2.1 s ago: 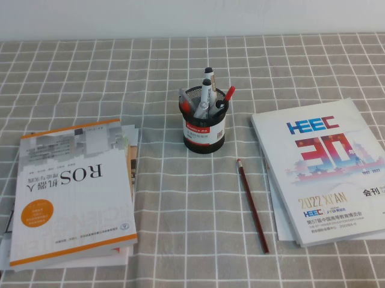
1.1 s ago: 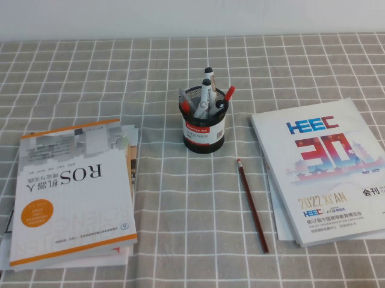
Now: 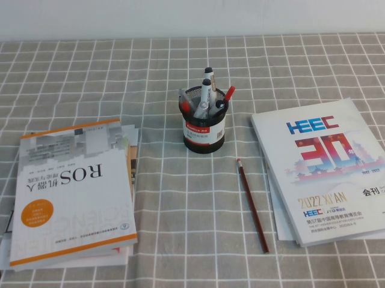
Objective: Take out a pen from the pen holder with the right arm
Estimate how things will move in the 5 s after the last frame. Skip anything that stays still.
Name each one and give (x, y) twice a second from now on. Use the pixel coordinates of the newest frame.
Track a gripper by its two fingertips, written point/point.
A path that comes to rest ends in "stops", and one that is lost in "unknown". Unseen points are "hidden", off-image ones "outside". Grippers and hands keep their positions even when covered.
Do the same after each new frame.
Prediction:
black robot gripper: outside outside outside (368, 203)/(372, 194) (274, 171)/(282, 163) (218, 131)/(244, 115) (199, 129)/(229, 114) (186, 122)/(216, 110) (186, 115)/(216, 106) (189, 115)/(218, 104) (194, 105)/(218, 98)

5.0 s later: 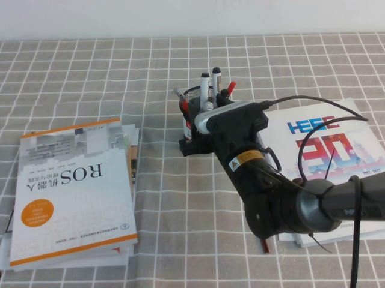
white marker pen: (202, 120) (202, 120) (199, 100) (196, 81) (204, 143) (222, 198) (239, 208) (242, 208) (239, 209) (232, 211) (230, 211)
black robot gripper: (194, 105)/(218, 98) (196, 104)/(212, 99) (194, 79)/(210, 73) (193, 53)/(208, 48) (195, 104)/(211, 96) (208, 157)/(222, 148) (222, 173)/(234, 167) (220, 177)/(233, 170) (227, 167)/(238, 160) (237, 148)/(245, 141) outside

